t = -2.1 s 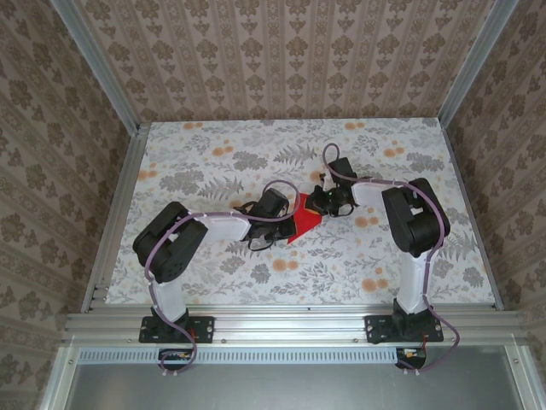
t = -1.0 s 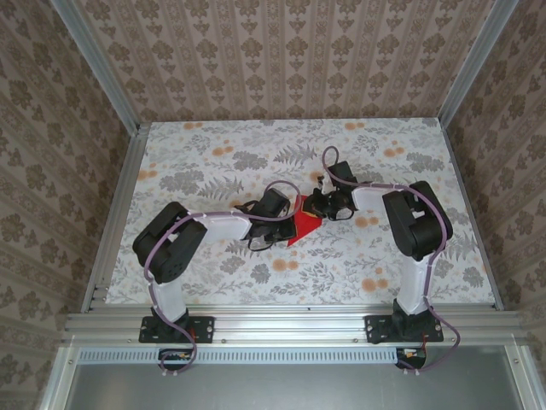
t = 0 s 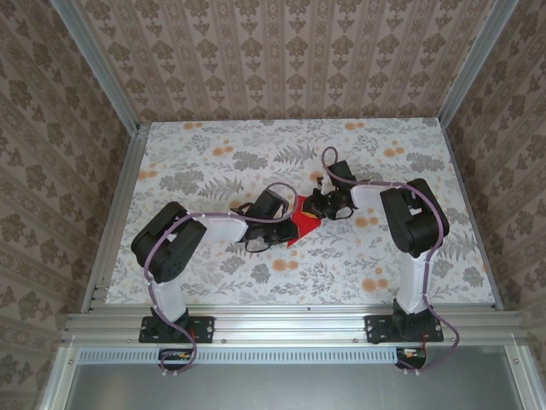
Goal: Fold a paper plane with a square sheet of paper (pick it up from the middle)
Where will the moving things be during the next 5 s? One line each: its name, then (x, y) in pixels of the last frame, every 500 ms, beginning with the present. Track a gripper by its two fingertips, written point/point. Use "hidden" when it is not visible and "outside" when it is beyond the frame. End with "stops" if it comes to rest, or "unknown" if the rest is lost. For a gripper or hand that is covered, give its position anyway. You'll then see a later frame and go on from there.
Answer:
red folded paper: (304, 217) (304, 217) (304, 217) (304, 217) (306, 217) (306, 217) (305, 218) (304, 218) (303, 215) (286, 184) (280, 180)
robot's left gripper: (293, 237)/(296, 236) (291, 241)/(292, 241) (289, 243)/(290, 243) (286, 248)/(287, 248) (271, 252)/(277, 251) (270, 229)/(285, 226) (278, 227)/(292, 223) (280, 227)/(289, 225) (272, 224)/(284, 220) (259, 203)/(273, 193) (270, 194)/(275, 189)
robot's right gripper: (302, 212)/(304, 213) (303, 212)/(304, 213) (303, 212)/(304, 213) (303, 212)/(304, 213) (303, 208)/(308, 211) (308, 199)/(318, 206) (306, 208)/(316, 215) (298, 207)/(306, 212) (297, 212)/(297, 212) (283, 182)/(283, 182) (277, 177)/(277, 178)

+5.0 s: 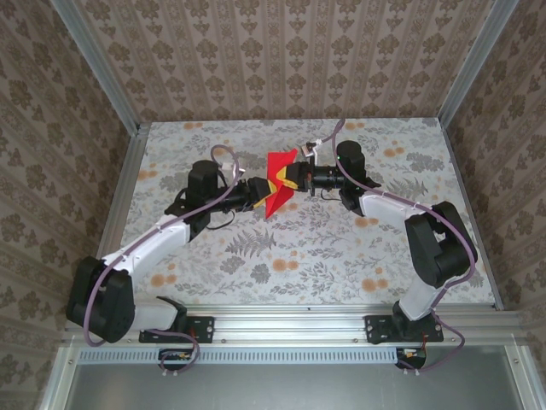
red folded paper: (280, 180) (278, 180) (261, 189) (256, 200) (264, 208) (267, 214) (267, 214) (268, 213) (268, 213) (269, 213) (275, 215)
robot's left gripper: (270, 194)/(275, 189) (272, 193)/(272, 192) (253, 206)/(254, 205) (246, 208)/(248, 209) (262, 218)/(267, 220) (269, 217)/(287, 221) (226, 229)/(249, 222) (223, 234)/(241, 222) (241, 228)/(252, 219) (253, 225)/(259, 219) (262, 218)/(263, 217)
robot's right gripper: (277, 177)/(277, 178) (277, 176)/(278, 180) (300, 177)/(305, 186) (342, 197)/(356, 206) (368, 204)/(382, 215) (360, 209)/(374, 218) (280, 213)/(292, 213) (267, 223)/(274, 222) (273, 224)/(278, 224) (274, 223)/(278, 223) (279, 223)/(283, 224)

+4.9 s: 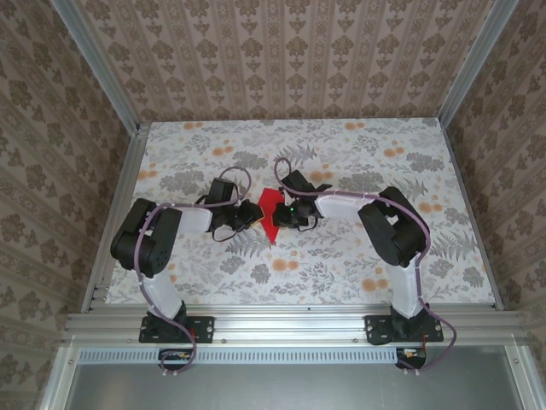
red folded paper: (272, 213) (288, 225) (288, 224) (288, 223) (289, 222) (289, 220) (293, 221) stops
robot's left gripper: (260, 218)/(263, 216) (275, 227)/(276, 227) (276, 227)/(276, 227) (274, 231)/(280, 229) (277, 239)/(281, 238) (278, 240)/(279, 240) (278, 240)/(279, 240) (279, 239)/(279, 239) (279, 238)/(279, 239) (274, 238)/(279, 241) (256, 240)/(270, 243)
robot's right gripper: (276, 223)/(280, 223) (288, 216)/(292, 217) (289, 230)/(293, 231) (289, 231)/(293, 232) (289, 228)/(292, 230) (292, 223)/(297, 226) (291, 210)/(301, 218) (282, 208)/(293, 218) (288, 217)/(293, 221) stops

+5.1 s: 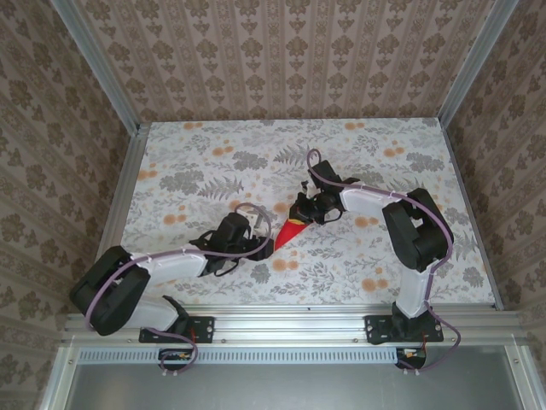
robot's left gripper: (258, 242)/(271, 244) (265, 245)/(272, 246) (271, 243)/(276, 243) (274, 244)/(275, 244) (272, 244)/(276, 245) (271, 235)/(281, 237) (278, 236)/(284, 235) (280, 236)/(284, 236) (282, 236)/(286, 236) (284, 236)/(289, 236) (283, 233)/(289, 232)
robot's right gripper: (289, 219)/(290, 220) (288, 218)/(289, 218) (288, 218)/(288, 218) (290, 220)/(291, 220) (295, 225)/(295, 226) (296, 226)/(297, 226) (297, 225)/(298, 225) stops

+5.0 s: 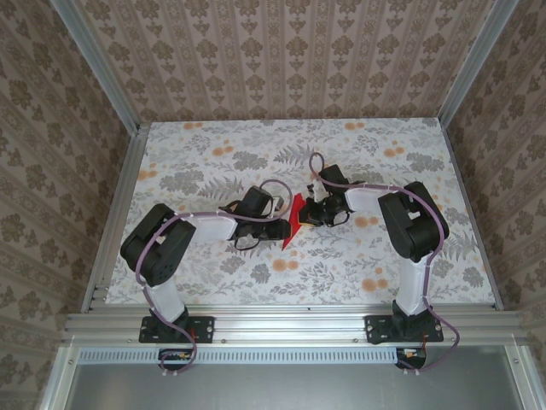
robot's right gripper: (299, 222)/(301, 222) (299, 222)/(301, 223) (299, 222)/(301, 223) (300, 222)/(301, 222) (300, 222)/(302, 222) (300, 222)/(302, 222) (300, 222)/(302, 223) (300, 222)/(302, 223) (299, 221)/(302, 222) (310, 205)/(314, 206) (301, 219)/(302, 219)

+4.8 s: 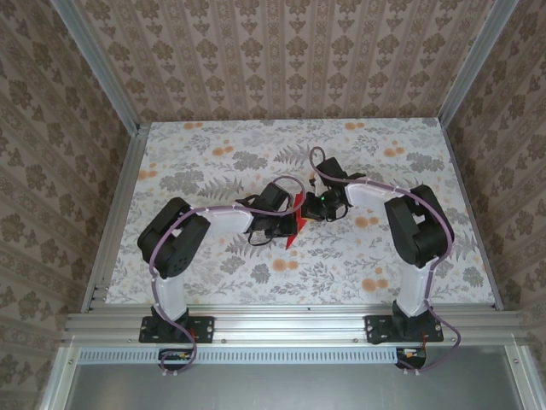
robot's left gripper: (294, 232)/(294, 232) (294, 232)/(295, 232) (293, 236)/(295, 235) (292, 240)/(294, 240) (293, 245)/(295, 245) (293, 250)/(294, 250) (289, 247)/(291, 247) (292, 236)/(293, 236) (290, 239)/(290, 239) stops
robot's right gripper: (302, 217)/(304, 217) (299, 219)/(299, 220) (298, 220)/(299, 220) (298, 220)/(299, 220) (298, 220)/(299, 220) (298, 220)/(299, 220) (298, 220)/(299, 220) (298, 220)/(299, 220) (297, 219)/(299, 220) (293, 214)/(295, 215) (287, 223)/(288, 224)

